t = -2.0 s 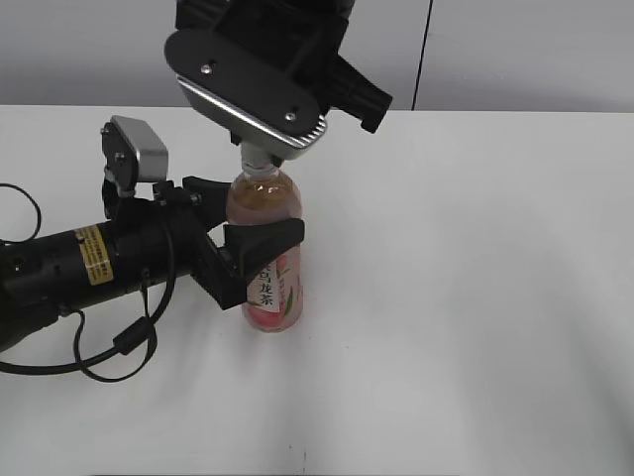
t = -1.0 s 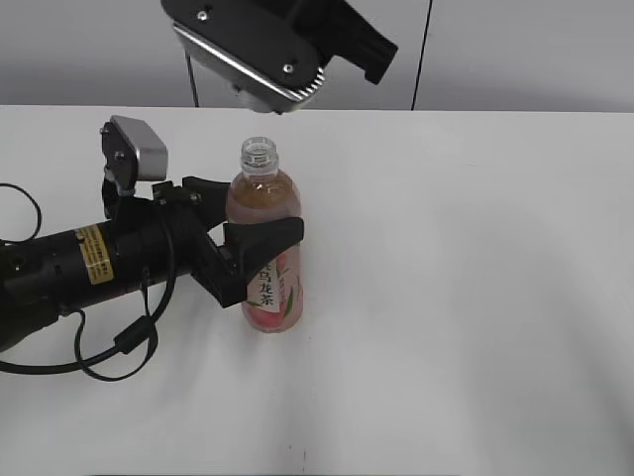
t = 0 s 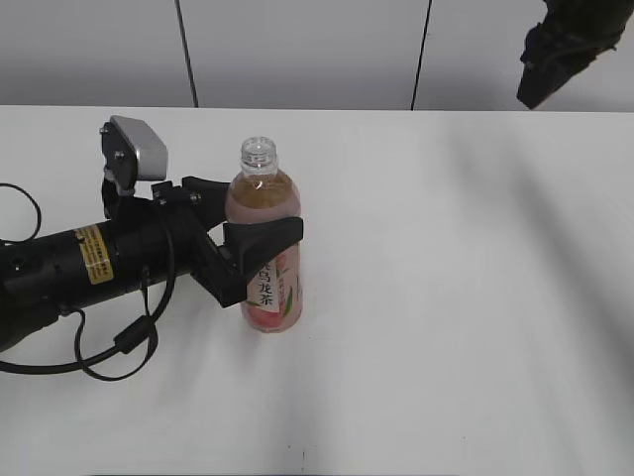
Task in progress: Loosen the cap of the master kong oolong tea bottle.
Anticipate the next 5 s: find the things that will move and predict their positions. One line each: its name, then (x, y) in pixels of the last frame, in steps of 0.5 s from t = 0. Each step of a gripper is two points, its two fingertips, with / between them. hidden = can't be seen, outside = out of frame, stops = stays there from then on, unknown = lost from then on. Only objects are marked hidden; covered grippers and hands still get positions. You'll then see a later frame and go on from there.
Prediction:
white bottle cap: hidden (577, 252) (565, 266) (550, 283) (541, 294) stops
robot's left gripper: (272, 200)/(296, 226) (272, 200)/(296, 226) (272, 200)/(296, 226) (272, 200)/(296, 226) (272, 200)/(296, 226) (272, 200)/(296, 226) (271, 200)/(295, 225) (269, 201)/(297, 230) (267, 196)/(298, 228) (267, 196)/(298, 228) (262, 187)/(294, 220)
robot's right gripper: (529, 102)/(544, 89) (561, 238)/(583, 231) (540, 268)/(565, 262) (533, 274)/(582, 265) (618, 273)/outside outside outside outside stops

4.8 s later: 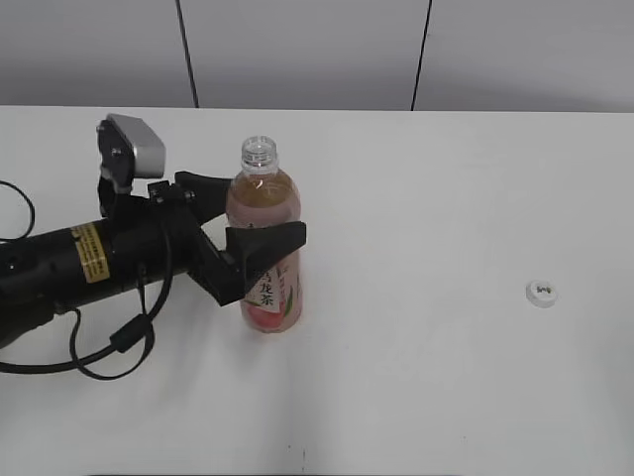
robot's left gripper: (266, 194)/(297, 226) (261, 182)/(294, 214) (260, 174)/(293, 206) (253, 149)/(288, 181) (232, 109)/(271, 139) (204, 83)/(245, 107) (128, 32)/(175, 55) (139, 70)/(177, 103) (135, 76)/(167, 104) (57, 15)/(108, 21) (8, 84)/(59, 88)

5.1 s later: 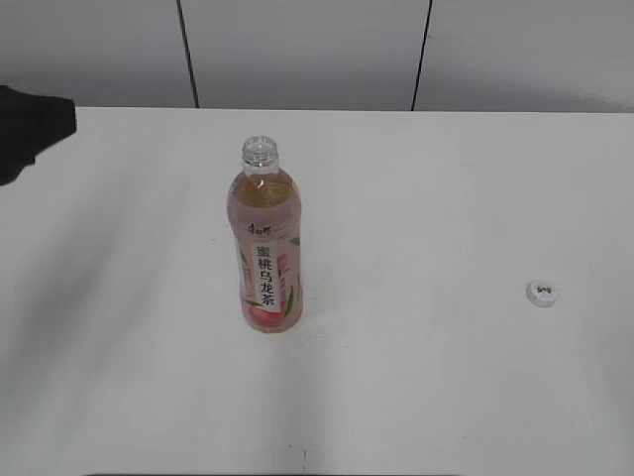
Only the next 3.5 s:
robot's left gripper: (8, 104)/(59, 111) outside/(40, 214) outside outside stops

